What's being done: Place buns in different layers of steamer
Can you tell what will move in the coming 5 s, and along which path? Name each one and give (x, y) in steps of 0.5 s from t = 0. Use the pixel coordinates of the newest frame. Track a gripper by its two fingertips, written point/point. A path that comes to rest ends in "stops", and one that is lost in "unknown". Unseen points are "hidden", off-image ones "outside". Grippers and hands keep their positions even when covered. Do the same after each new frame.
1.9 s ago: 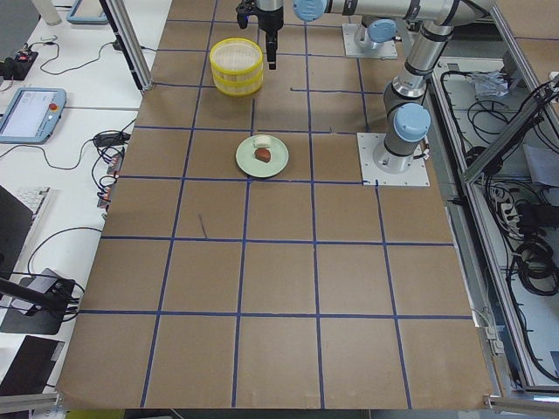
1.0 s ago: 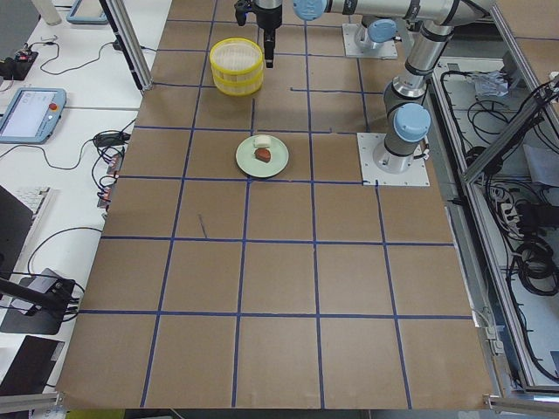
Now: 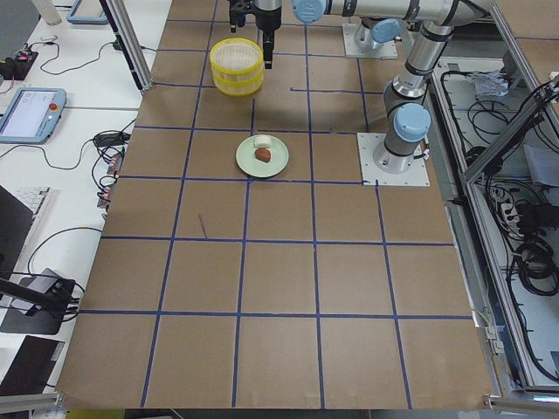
yellow steamer layer: (236, 60) (236, 60) (238, 54) (243, 37) (249, 20) (256, 7) (267, 1) stops
white bun: (262, 141) (262, 141) (262, 141) (262, 141) (262, 141) (262, 141) (262, 141) (261, 139) (259, 136) (251, 112) (242, 79)
robot's left gripper: (268, 70)/(269, 54) (268, 71)/(269, 54) (268, 71)/(269, 54) (268, 73)/(269, 57) (261, 112)/(265, 94) (256, 143)/(260, 125) (258, 150)/(261, 134) (260, 146)/(261, 136) (260, 143)/(261, 139) (246, 111)/(246, 110) (240, 71)/(240, 70)
robot's right gripper: (233, 36)/(235, 26) (235, 51)/(235, 43) (237, 48)/(237, 47) (239, 38)/(239, 37) (243, 13)/(243, 12) outside outside outside stops

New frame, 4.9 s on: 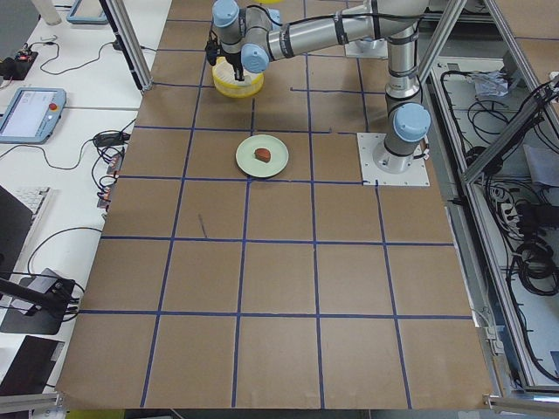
yellow steamer layer: (268, 0) (268, 0) (258, 12) (247, 25) (238, 38) (238, 49) (238, 54) (237, 57) stops
brown bun: (263, 155) (263, 155) (263, 155) (263, 155) (263, 155) (263, 155) (262, 156) (255, 144) (244, 116) (241, 91) (239, 66)
robot's left gripper: (240, 75)/(240, 74) (243, 64)/(242, 61) (241, 72)/(240, 57) (240, 103)/(240, 86) (258, 147)/(260, 131) (260, 159)/(263, 144) (266, 163)/(267, 157) (258, 150)/(258, 149) (247, 117)/(247, 115) (243, 105)/(243, 104) (240, 66)/(239, 65)
robot's right gripper: outside outside outside outside (245, 27)/(245, 26) (244, 40)/(245, 39) (244, 41)/(245, 40) (243, 44)/(243, 43) (244, 48)/(244, 47) (242, 48)/(242, 46) (245, 19)/(248, 9)

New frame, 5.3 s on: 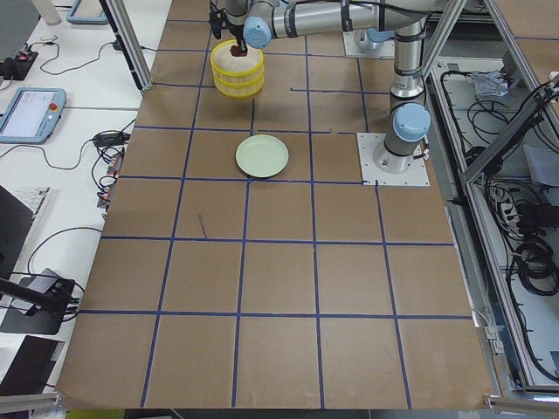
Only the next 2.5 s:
brown bun: (238, 51) (238, 57) (238, 64) stops
robot's left gripper: (243, 53)/(243, 51) (247, 57)/(247, 55) (242, 60)/(241, 49) (244, 60)/(241, 41) (267, 62)/(266, 45) (260, 59)/(260, 42)

